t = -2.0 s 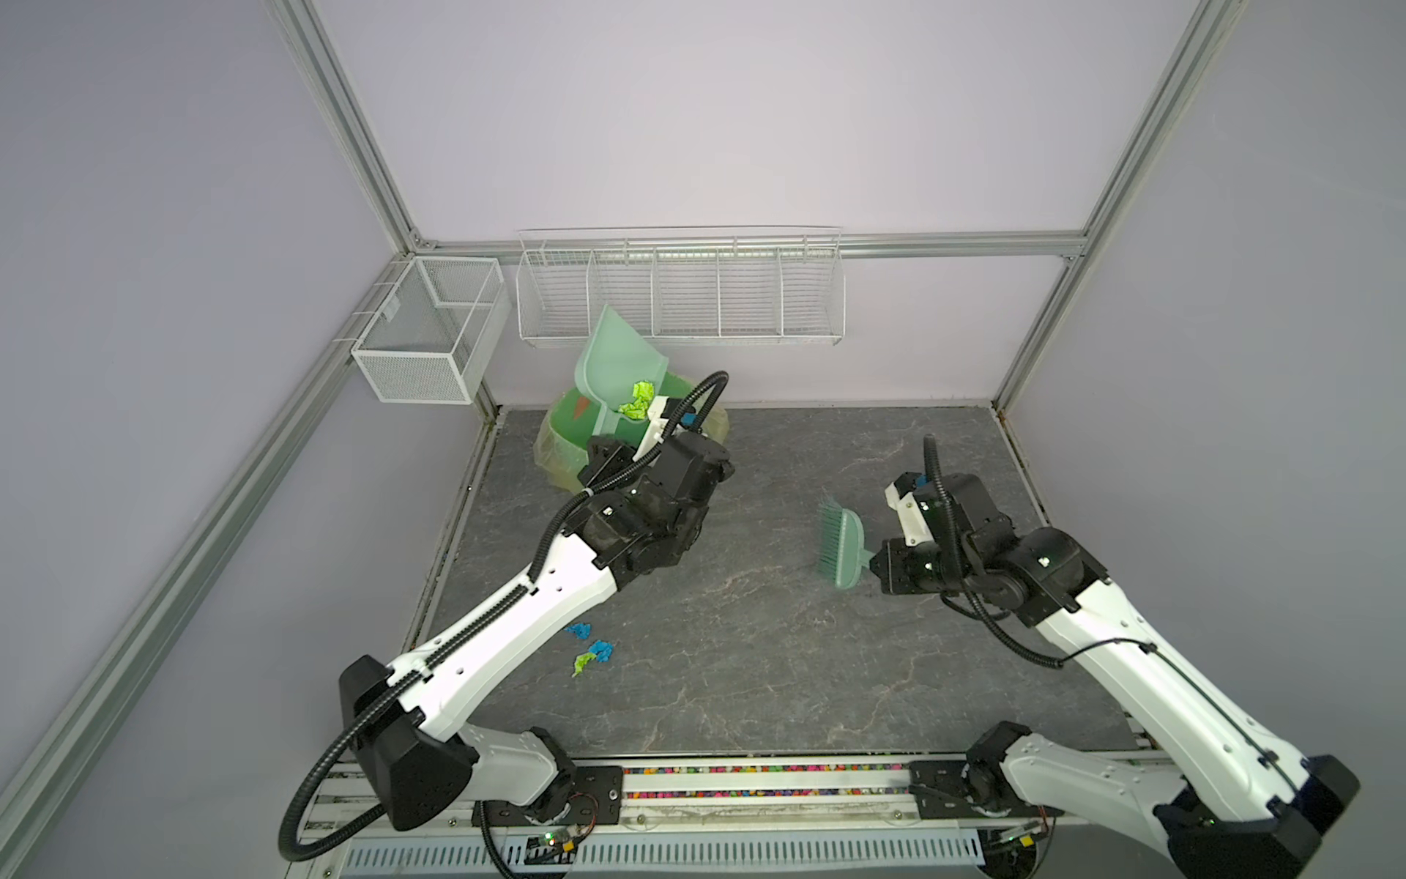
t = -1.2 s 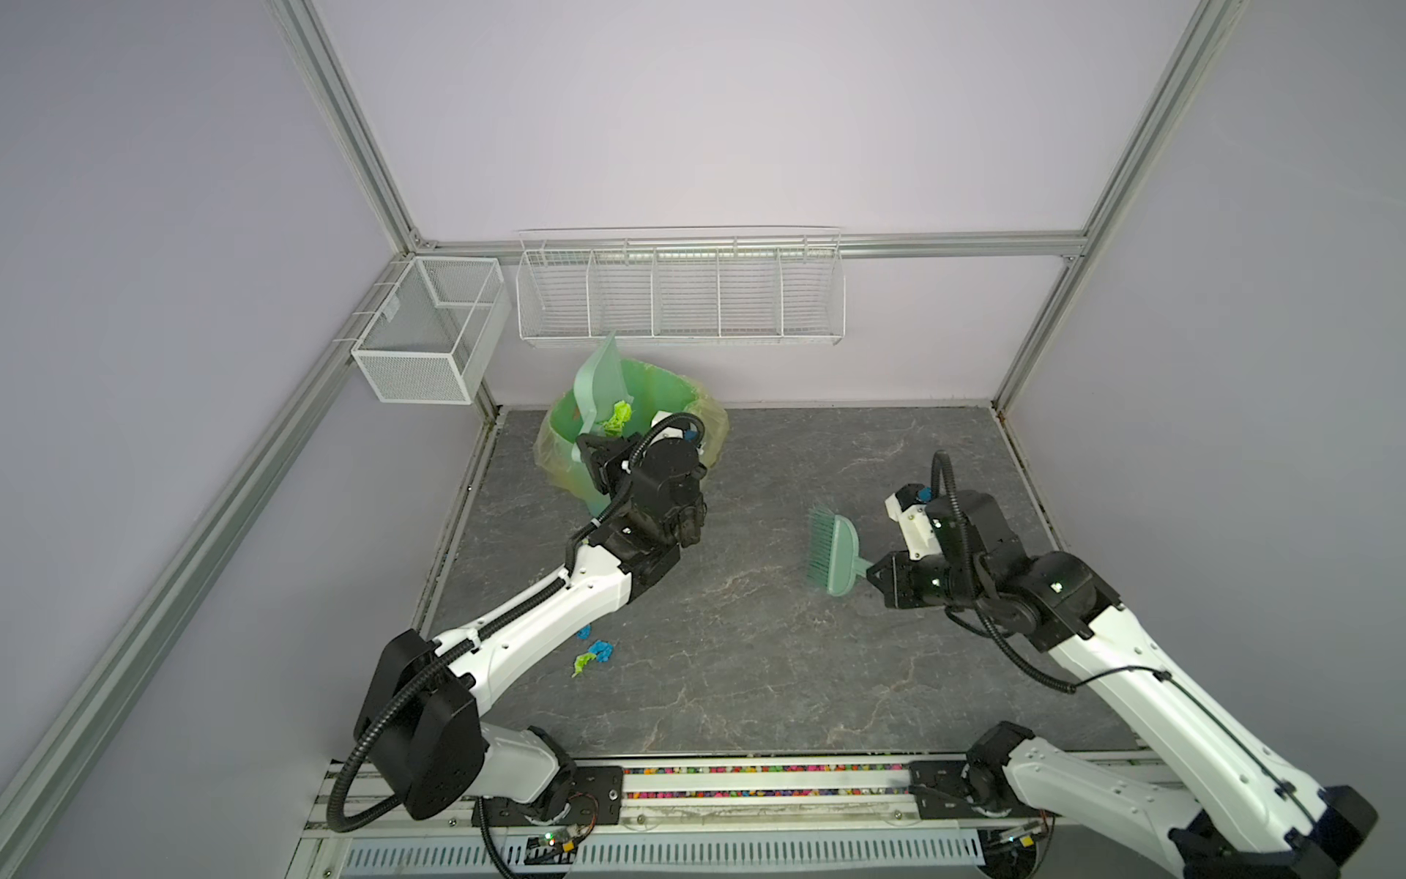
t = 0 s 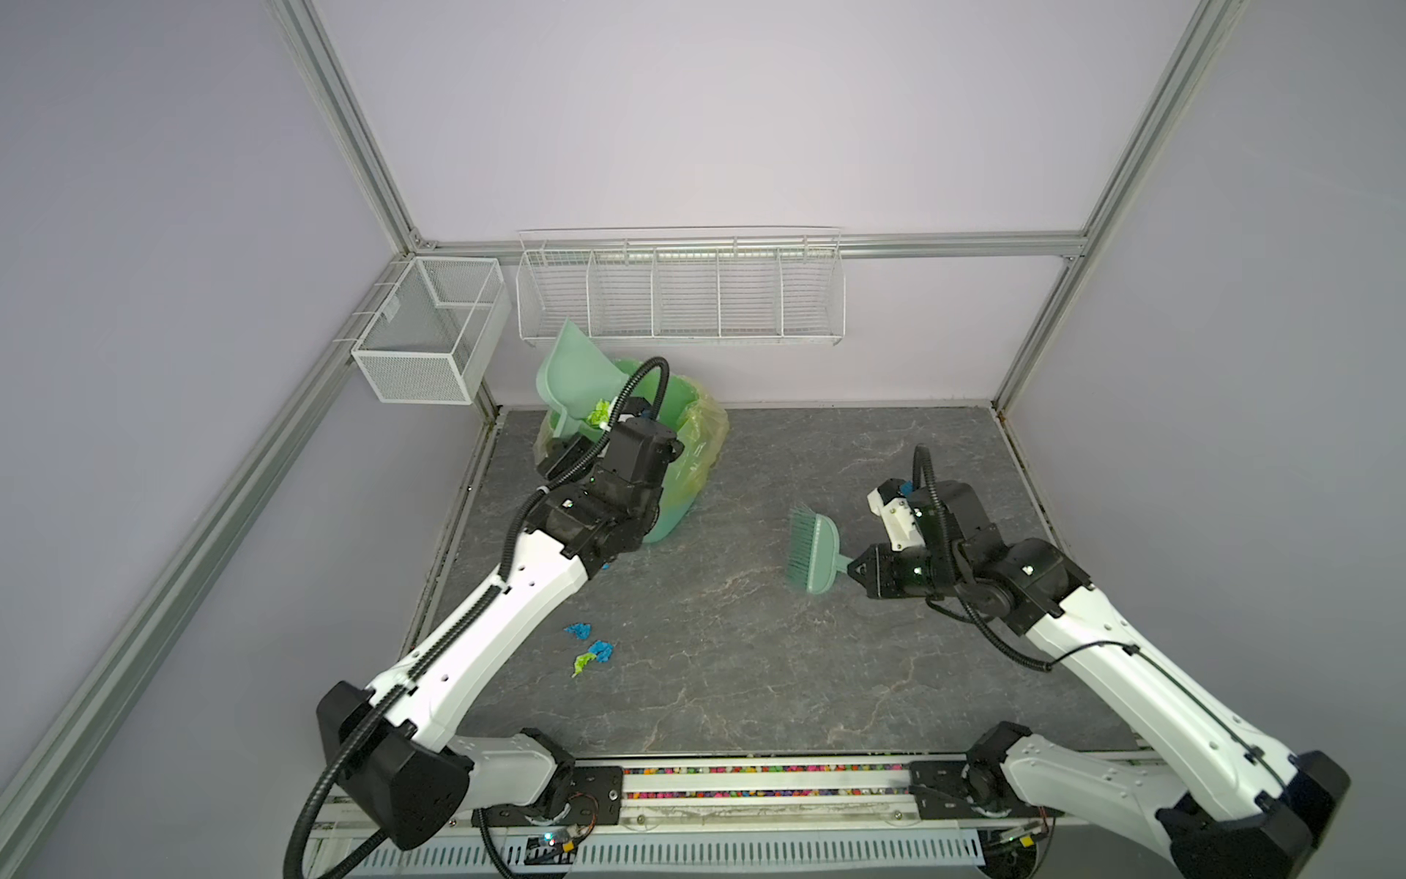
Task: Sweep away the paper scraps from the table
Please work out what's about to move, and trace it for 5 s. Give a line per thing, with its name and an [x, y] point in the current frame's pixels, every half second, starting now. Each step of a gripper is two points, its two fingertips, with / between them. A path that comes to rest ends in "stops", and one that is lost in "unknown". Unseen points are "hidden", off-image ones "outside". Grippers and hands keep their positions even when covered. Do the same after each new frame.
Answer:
mint green dustpan: [578, 382] [586, 375] [582, 352] [606, 374] [602, 385] [615, 385] [600, 354] [581, 344] [562, 347] [567, 381] [579, 403]
mint green hand brush: [819, 554] [818, 555] [819, 549] [811, 527] [766, 432] [721, 411] [724, 412] [720, 413] [721, 454] [680, 532] [630, 561]
left gripper: [565, 439]/[578, 444] [568, 426]/[581, 430] [563, 410]/[576, 415] [591, 428]/[605, 432] [585, 435]/[598, 439] [583, 434]/[595, 439] [556, 407]/[568, 413] [537, 400]/[550, 407] [533, 418]/[546, 421] [546, 449]/[559, 451] [557, 465]/[571, 468]
right gripper: [850, 563]/[848, 576] [849, 564]/[847, 578] [852, 563]/[850, 576] [844, 541]/[842, 555] [809, 451]/[805, 465] [762, 430]/[757, 443] [771, 432]/[767, 445] [767, 433]/[763, 446] [766, 472]/[762, 485] [720, 541]/[718, 554] [662, 562]/[663, 575]

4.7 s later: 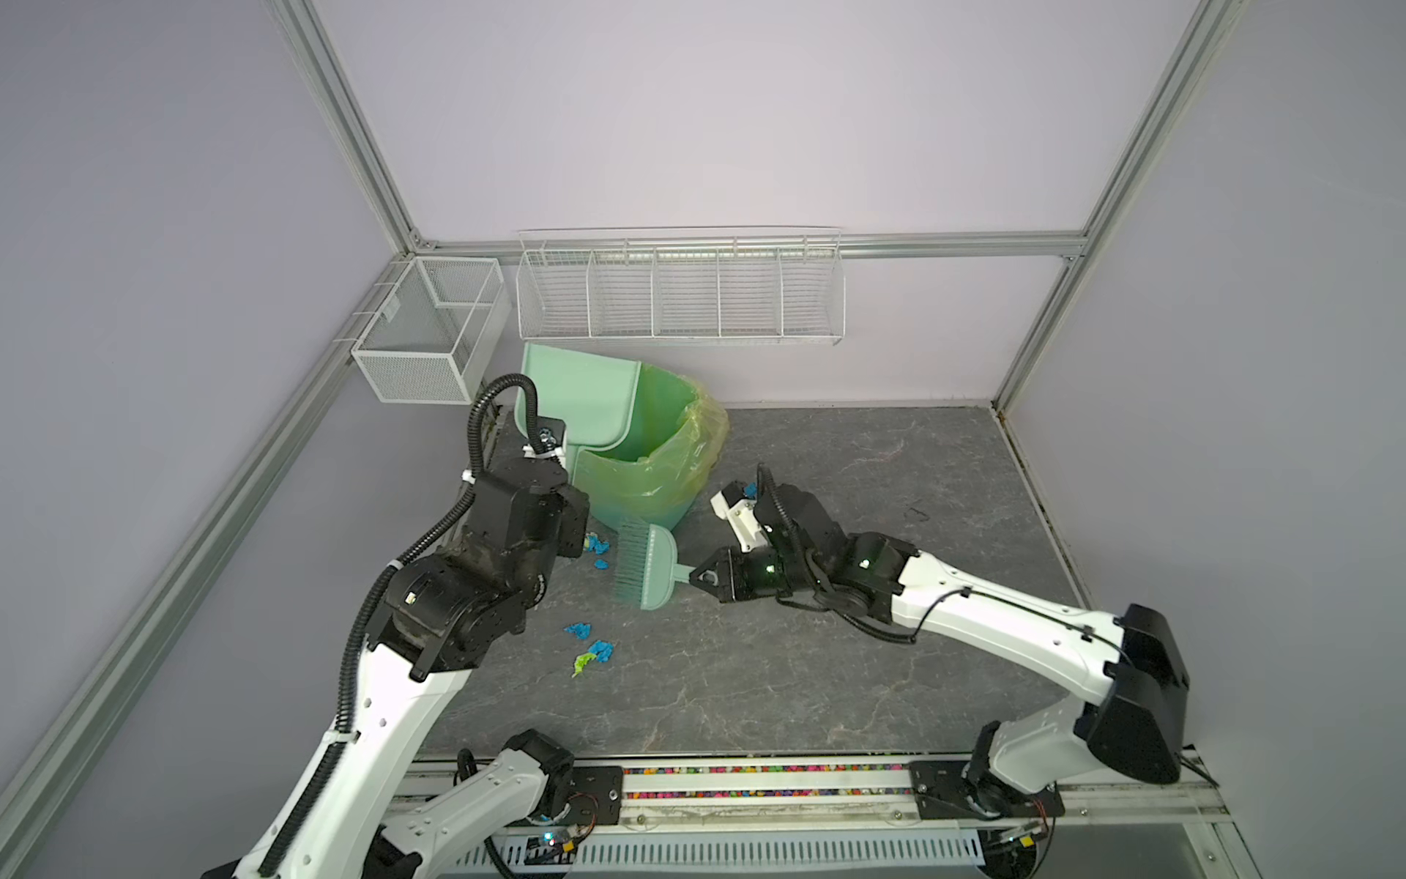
mint green dustpan: [578, 400] [581, 405] [587, 410] [595, 415] [608, 423] [641, 441] [671, 461] [699, 490] [714, 537] [722, 557] [746, 597]
mint green hand brush: [653, 567] [615, 557] [592, 547] [596, 547] [625, 560] [674, 572] [739, 576] [789, 562] [808, 556] [807, 552] [846, 535]
blue paper scrap: [600, 565] hidden hidden [600, 565] hidden hidden hidden [787, 598] stops
blue paper scrap: [600, 549] hidden hidden hidden hidden hidden hidden hidden hidden [795, 593] [801, 603]
lime green paper scrap: [587, 543] hidden hidden hidden hidden hidden hidden hidden hidden [797, 600] [802, 608]
left gripper: [556, 464]/[569, 466] [559, 466]/[572, 469] [564, 470]/[577, 472] [571, 474]/[584, 476] [581, 483]/[594, 485] [608, 497]/[621, 501] [635, 515]/[648, 519] [659, 536]/[670, 544] [676, 577]/[687, 586] [685, 593]/[696, 602] [707, 622]/[716, 633]
right gripper: [690, 571]/[690, 585] [643, 556]/[645, 569] [612, 545]/[614, 559] [613, 548]/[616, 561] [643, 559]/[645, 572] [700, 567]/[701, 579] [770, 568]/[770, 579] [822, 555]/[822, 566] [843, 552]/[843, 563] [840, 545]/[840, 556] [873, 530]/[875, 542]

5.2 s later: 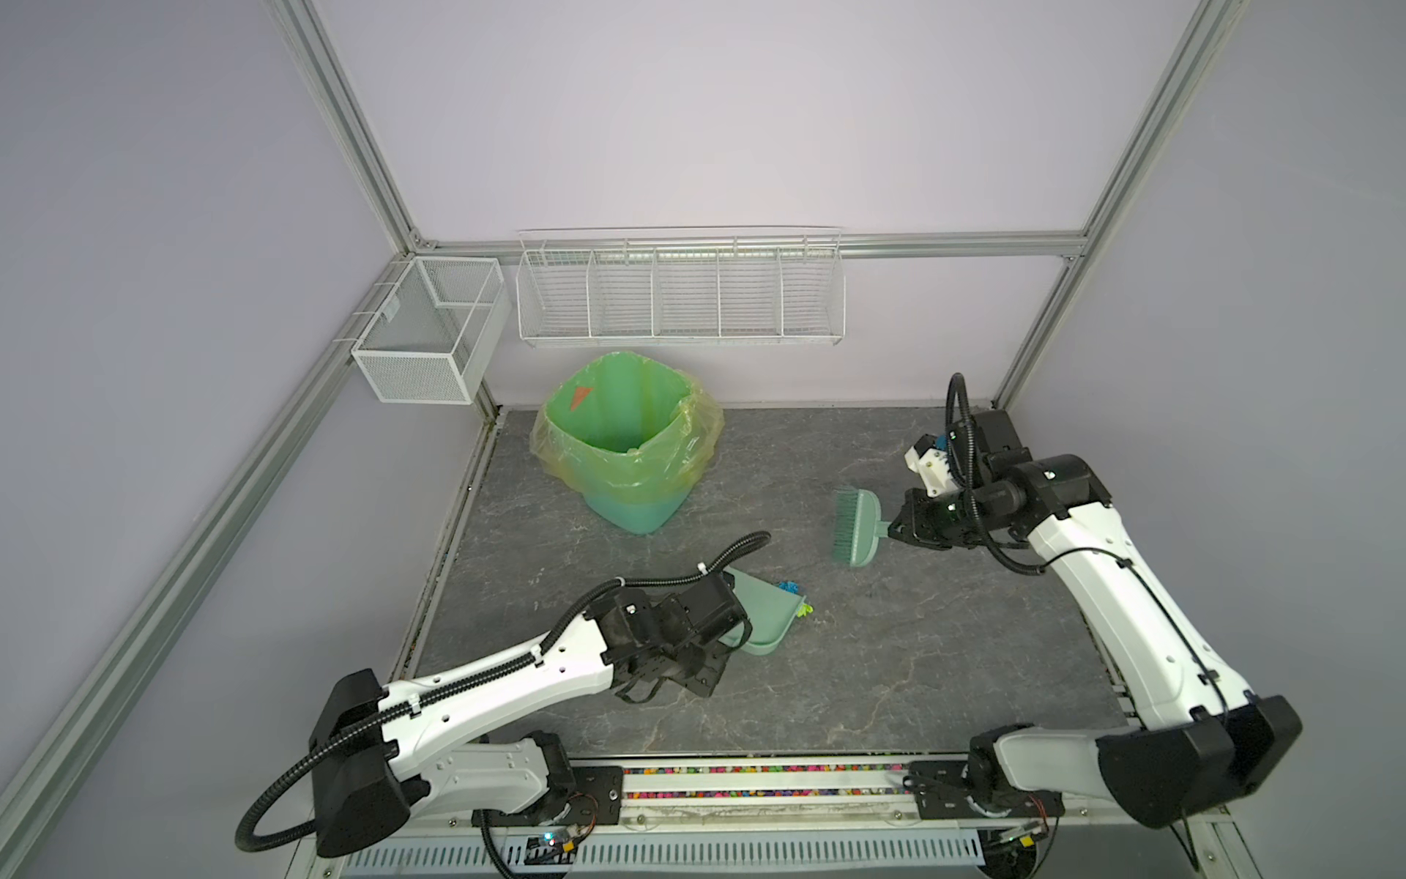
mint green dustpan: [756, 613] [763, 643] [758, 649] [768, 640] [771, 622] [770, 627] [766, 628] [764, 622] stops
mint green hand brush: [863, 527] [882, 540] [863, 539] [837, 547] [802, 569] [813, 522] [786, 521] [783, 542] [780, 559] stops
blue paper scrap: [791, 587] [787, 590] [789, 593] [789, 593] hidden [781, 589] [773, 591] [771, 604] [768, 616] stops
blue paper scrap: [804, 607] [800, 607] [800, 607] [800, 607] hidden hidden hidden hidden hidden hidden [751, 626]
left gripper: [716, 635]/[725, 646] [725, 660]/[734, 671] [723, 665]/[732, 676] [735, 658]/[746, 667] [738, 644]/[749, 653] [737, 644]/[748, 653] [731, 647]/[742, 656] [729, 642]/[740, 651] stops
right gripper: [887, 523]/[890, 536] [903, 535]/[903, 548] [882, 531]/[883, 545] [854, 537]/[856, 550] [826, 560]/[828, 574] [833, 518]/[835, 531] [806, 517]/[808, 531] [805, 541]/[807, 554] [804, 562]/[806, 575] [805, 567]/[806, 581] [806, 573]/[806, 587]

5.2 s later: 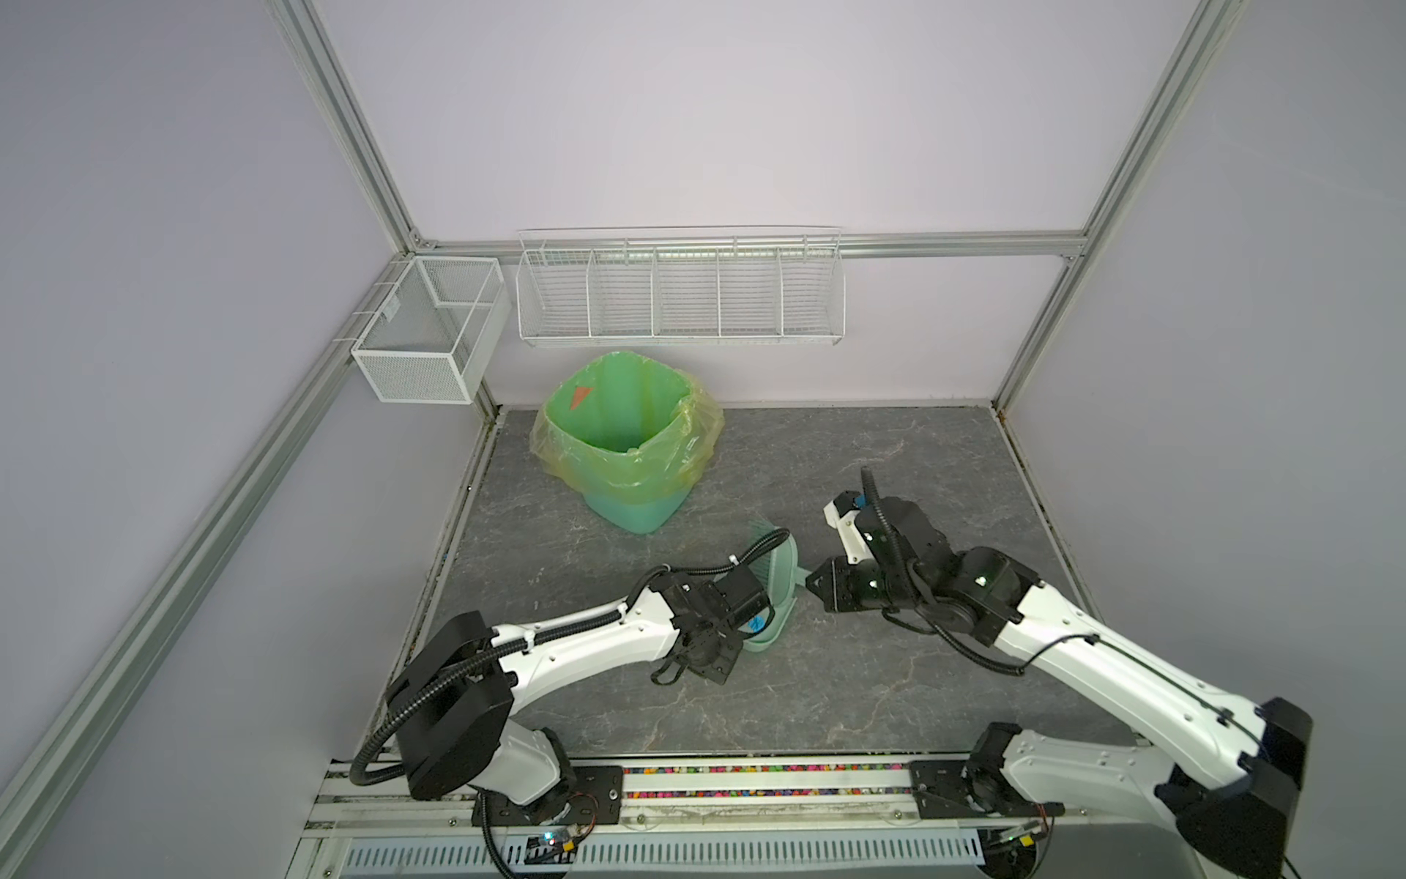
mint green dustpan: [756, 613] [758, 602] [764, 588] [767, 576] [760, 581] [757, 622] [756, 655] [755, 670] [760, 666] [769, 655] [764, 650]
mint green hand brush: [778, 569] [785, 569] [814, 569] [854, 565] [860, 554] [862, 568] [856, 583] [839, 587] [793, 591] [804, 574] [819, 574]
blue paper scrap: [758, 620] [759, 611] [779, 599] [803, 604] [797, 626] [797, 626] [797, 626] [796, 628] [791, 637] [795, 626] [795, 626]
blue paper scrap: [751, 626] [753, 617] [760, 595] [766, 569] [758, 572] [752, 614] hidden hidden hidden hidden hidden
left gripper: [721, 635]/[732, 644] [725, 627]/[736, 636] [729, 617]/[740, 625] [729, 607]/[740, 616] [721, 611]/[732, 620] [714, 647]/[723, 657] [712, 676]/[721, 687] [713, 690]/[722, 701] [718, 688]/[727, 699] [732, 679]/[743, 688] [729, 675]/[740, 683]
right gripper: [806, 576]/[806, 589] [812, 577]/[812, 590] [843, 584]/[841, 597] [887, 589]/[883, 602] [889, 577]/[885, 590] [881, 581]/[880, 594] [869, 587]/[870, 600] [850, 586]/[853, 599] [806, 582]/[811, 596] [835, 578]/[837, 591] [830, 571]/[835, 585]

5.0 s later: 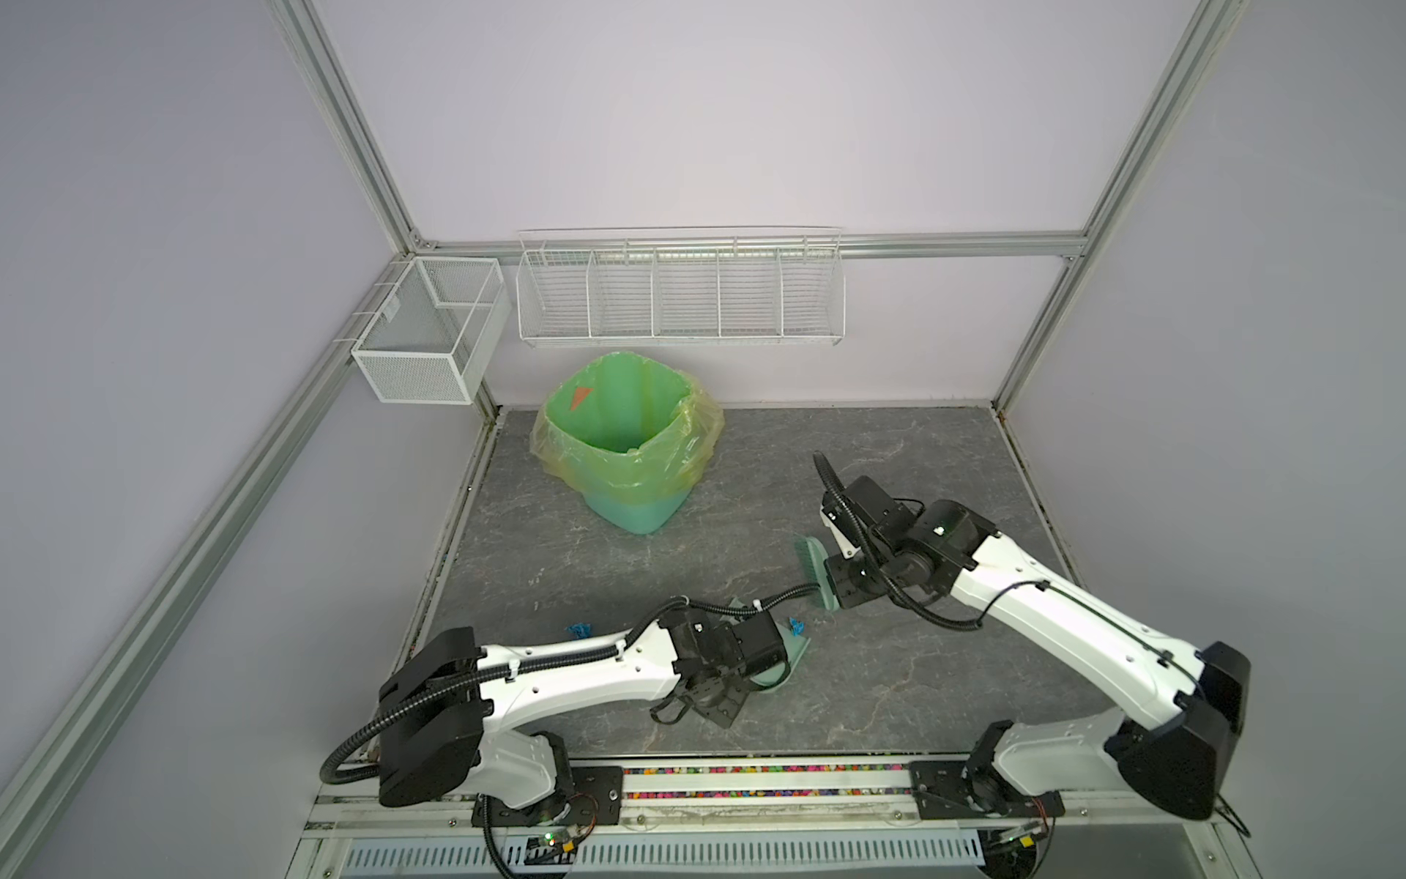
mint green dustpan: [764, 650] [759, 638] [756, 630] [751, 624] [746, 618] [740, 602] [720, 535] [658, 431] [581, 367] [574, 367] [585, 383]
mint green hand brush: [819, 574] [802, 595] [805, 570] [787, 550] [778, 558] [798, 560] [821, 556] [831, 556] [834, 563] [836, 572] [837, 576]
blue paper scrap: [795, 626] [778, 622] hidden [765, 602] hidden hidden [747, 543] [687, 450] [609, 395] stops
blue paper scrap: hidden hidden hidden hidden hidden hidden [704, 536] [690, 483] [571, 387] hidden hidden
left gripper: [729, 675]/[740, 683] [724, 665]/[735, 674] [721, 660]/[732, 668] [717, 655]/[728, 664] [715, 650]/[726, 658] [713, 637]/[725, 645] [697, 582]/[710, 588] [639, 490]/[653, 493] [571, 424]/[584, 427] stops
right gripper: [830, 571]/[835, 585] [823, 592]/[826, 605] [830, 573]/[832, 586] [805, 554]/[808, 567] [805, 565]/[808, 579] [830, 574]/[830, 587] [848, 572]/[847, 585] [859, 574]/[856, 588] [864, 584]/[862, 597] [869, 596]/[866, 609] [873, 603]/[869, 616]

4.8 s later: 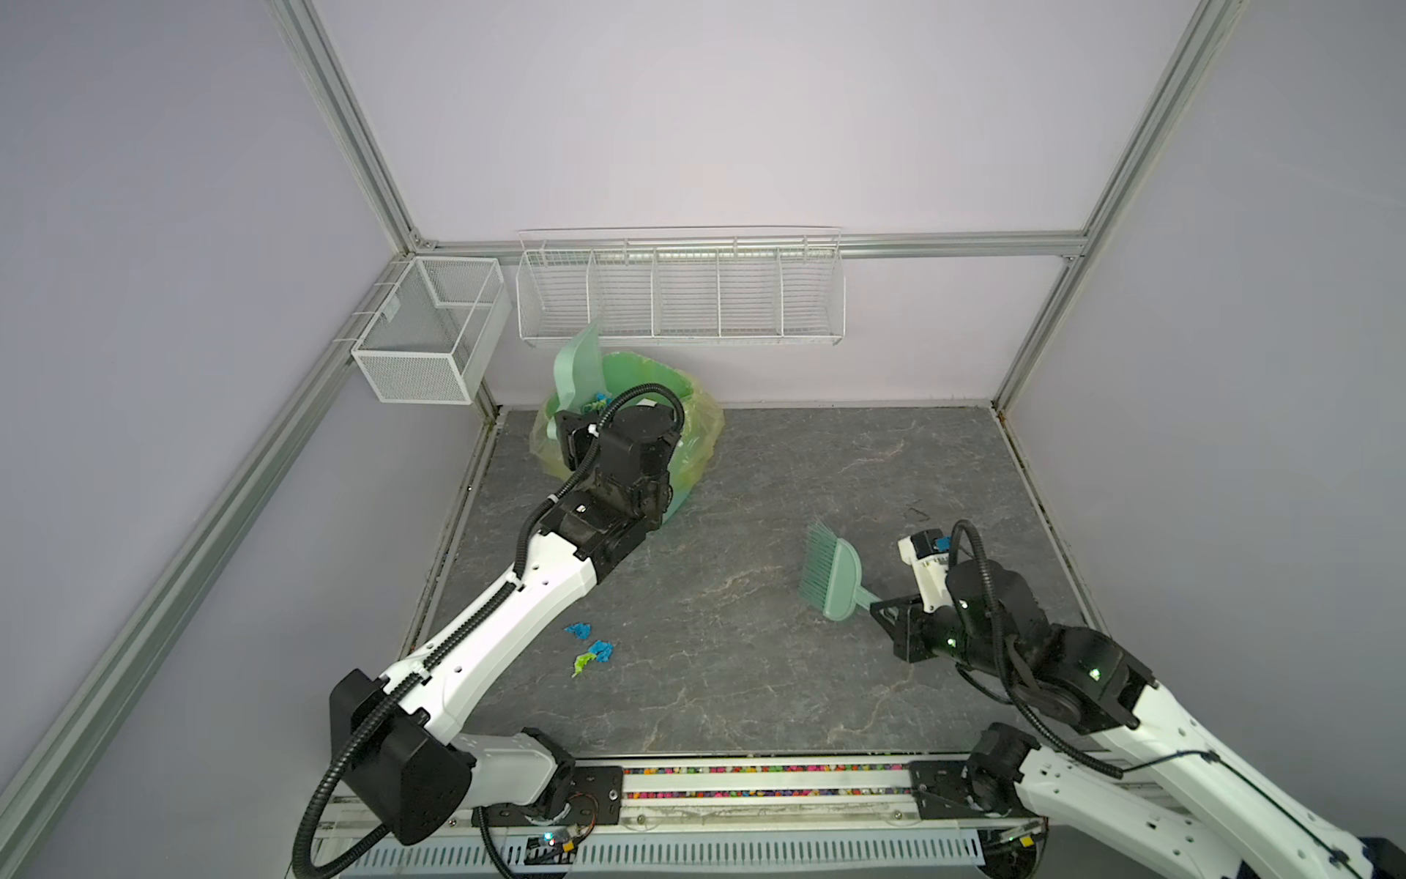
mint green dustpan: [578, 376] [595, 393] [578, 325] [620, 354] [630, 396] [602, 393] [613, 403] [632, 415] [663, 426] [701, 444] [756, 496]
mint green hand brush: [837, 576] [837, 576] [835, 578] [778, 580] [671, 585] [591, 616] [590, 639] [635, 637] [712, 598] [786, 560] [840, 532]
blue paper scrap: [580, 628] [580, 628] [580, 628] [580, 628] [580, 628] hidden hidden hidden hidden hidden [767, 565]
blue paper scrap: [602, 650] [602, 650] [602, 650] [602, 650] [602, 650] [602, 650] [602, 650] hidden hidden hidden [771, 598]
lime green paper scrap: [582, 661] [582, 661] [582, 661] [582, 661] [582, 661] [582, 661] hidden hidden hidden hidden [764, 589]
left gripper: [567, 420]/[580, 424] [580, 431]/[593, 435] [547, 387]/[560, 393] [598, 410]/[611, 414] [608, 450]/[621, 454] [579, 447]/[593, 449] [589, 455]/[602, 457] [605, 467]/[618, 469] [629, 480]/[642, 483] [659, 498]/[672, 503] [707, 544]/[718, 551]
right gripper: [872, 602]/[868, 615] [874, 604]/[870, 617] [870, 604]/[866, 617] [813, 595]/[811, 608] [708, 587]/[706, 600] [627, 608]/[628, 620] [621, 624]/[623, 635] [668, 619]/[670, 630] [745, 584]/[746, 595] [819, 551]/[819, 563] [872, 530]/[872, 543]

